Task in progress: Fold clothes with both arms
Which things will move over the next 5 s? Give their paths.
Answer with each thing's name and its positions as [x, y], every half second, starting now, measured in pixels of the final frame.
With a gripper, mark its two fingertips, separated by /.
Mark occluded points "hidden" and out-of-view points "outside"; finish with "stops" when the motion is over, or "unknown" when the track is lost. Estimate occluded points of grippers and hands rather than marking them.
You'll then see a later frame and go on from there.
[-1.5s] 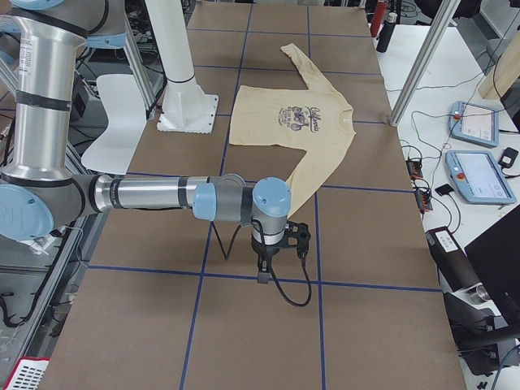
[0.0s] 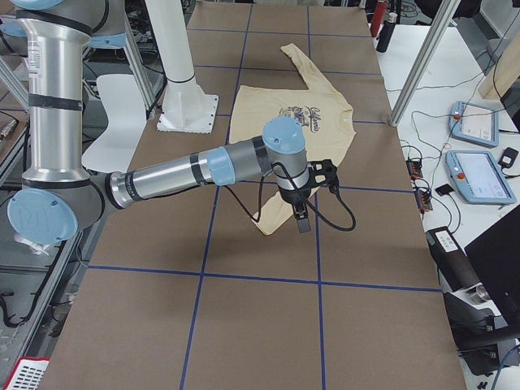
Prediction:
pale yellow long-sleeve shirt: [299, 128] [299, 128] [299, 128] [299, 128] [299, 128] [299, 127] [299, 127] [299, 126] [300, 124] [298, 120] [295, 116]
robot's right gripper: [298, 204]/[304, 230] [292, 186]/[295, 209] [278, 197]/[277, 217] [275, 216]/[274, 232] [272, 225]/[271, 238] [271, 226]/[270, 236] [271, 223]/[271, 224] [282, 202]/[282, 202] [318, 149]/[318, 149] [325, 102]/[325, 102] [319, 72]/[319, 72]

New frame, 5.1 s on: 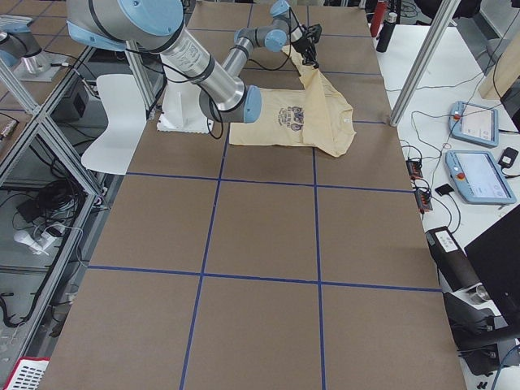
robot's left gripper: outside outside outside outside/[303, 2] [303, 11]/[294, 17] [297, 26]/[289, 34] [288, 39]/[280, 47] [285, 43]/[278, 49] [286, 45]/[279, 51] [286, 48]/[281, 53] [283, 49]/[283, 49]
robot's right gripper: [317, 68]/[317, 68] [317, 60]/[316, 61] [323, 47]/[319, 57] [329, 62]/[325, 75] [321, 101]/[322, 116] [303, 144]/[308, 163] [292, 166]/[297, 187] stops

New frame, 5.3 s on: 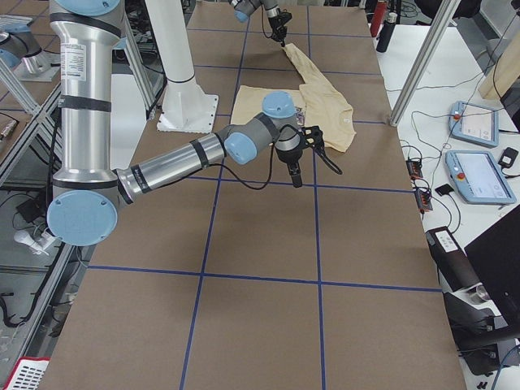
robot's left gripper: [284, 48]/[284, 48] [302, 54]/[302, 54] [326, 58]/[326, 58] [328, 69]/[328, 69] [318, 108]/[318, 109] [315, 118]/[314, 126] [308, 106]/[302, 117] [289, 74]/[282, 83] [270, 62]/[265, 69] [246, 74]/[243, 80] [241, 84]/[240, 88]
robot's right gripper: [293, 165]/[298, 186] [293, 165]/[298, 186] [293, 165]/[298, 186] [293, 165]/[298, 186] [293, 165]/[299, 185] [294, 164]/[299, 185] [300, 149]/[302, 170] [283, 128]/[282, 147] [249, 118]/[245, 134] [237, 117]/[232, 133] [236, 118]/[231, 133]

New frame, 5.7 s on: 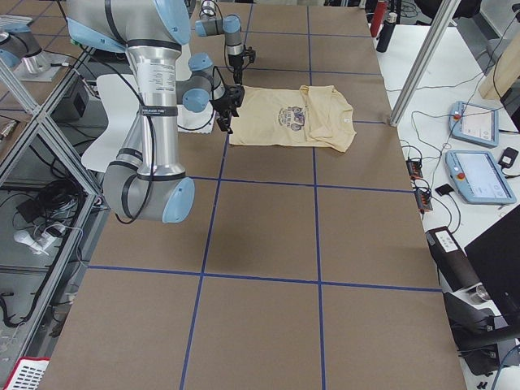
robot's left gripper: [241, 87]/[240, 90] [241, 88]/[240, 90] [241, 89]/[241, 89] [242, 88]/[242, 88] [242, 87]/[242, 87] [242, 87]/[242, 87] [242, 87]/[242, 87] [242, 87]/[242, 87] [242, 86]/[242, 87] [242, 86]/[242, 86] [235, 70]/[235, 70]
robot's right gripper: [236, 118]/[231, 133] [236, 118]/[231, 133] [235, 119]/[231, 134] [236, 121]/[231, 136] [234, 131]/[229, 142] [231, 138]/[228, 145] [231, 141]/[229, 144] [233, 142]/[231, 146] [233, 140]/[232, 144] [234, 139]/[234, 140] [235, 121]/[235, 122]

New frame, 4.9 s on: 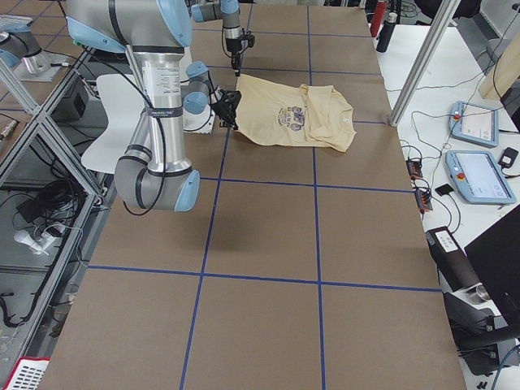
pale yellow long-sleeve shirt: [293, 115] [286, 114] [279, 113] [280, 113] [283, 115] stops
robot's left gripper: [237, 76]/[237, 76] [225, 50]/[225, 50] [235, 56]/[235, 56] [272, 64]/[272, 64] [285, 64]/[285, 64] [292, 79]/[292, 79] [296, 85]/[296, 85] [299, 83]/[299, 84] [299, 69]/[296, 78] [276, 73]/[273, 81] [261, 84]/[259, 91]
robot's right gripper: [236, 128]/[236, 128] [217, 100]/[217, 100] [228, 98]/[228, 99] [269, 106]/[269, 106] [294, 120]/[294, 120] [303, 129]/[303, 129] [309, 130]/[309, 131] [313, 131]/[313, 132] [317, 124]/[314, 137] [312, 123]/[310, 139] [311, 122]/[309, 138]

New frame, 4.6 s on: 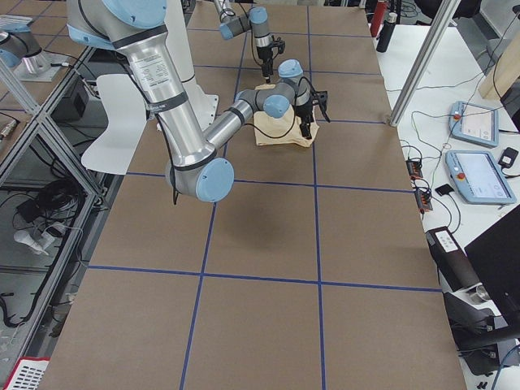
pale yellow long-sleeve shirt: [285, 117] [285, 117] [285, 117] [288, 115] [299, 107] [310, 99] [316, 97] stops
robot's left gripper: [272, 76]/[269, 84] [261, 85]/[258, 91] [259, 87]/[257, 92] [259, 90]/[259, 90] [283, 82]/[282, 82] [328, 76]/[328, 76] [344, 69]/[343, 71] [338, 59]/[333, 68] stops
robot's right gripper: [312, 123]/[309, 138] [311, 122]/[309, 138] [311, 122]/[309, 138] [311, 122]/[309, 138] [310, 123]/[307, 138] [307, 123]/[305, 138] [305, 115]/[302, 131] [307, 104]/[301, 117] [301, 109]/[297, 117] stops

